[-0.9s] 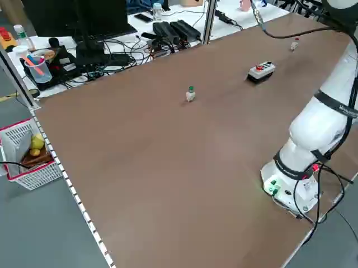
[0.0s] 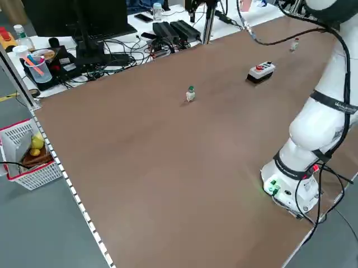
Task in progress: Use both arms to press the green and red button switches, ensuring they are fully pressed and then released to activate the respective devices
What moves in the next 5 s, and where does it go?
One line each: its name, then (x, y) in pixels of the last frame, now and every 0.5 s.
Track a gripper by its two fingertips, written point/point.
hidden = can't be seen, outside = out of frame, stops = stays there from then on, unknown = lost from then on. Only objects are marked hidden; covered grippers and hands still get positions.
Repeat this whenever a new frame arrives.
black robot gripper: (192, 22)/(194, 22) (194, 45)/(195, 45) (194, 65)/(196, 65) (192, 78)/(194, 78) (191, 85)/(193, 85) (190, 87)/(192, 87) stops

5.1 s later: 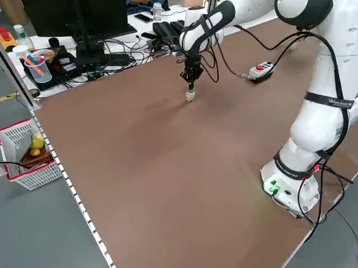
black robot gripper: (190, 89)/(192, 89) (190, 89)/(192, 89) (190, 89)/(192, 89) (190, 89)/(192, 89) (190, 89)/(192, 89) (190, 84)/(192, 84) (189, 71)/(191, 71) (187, 39)/(189, 39) (186, 22)/(188, 22) outside outside

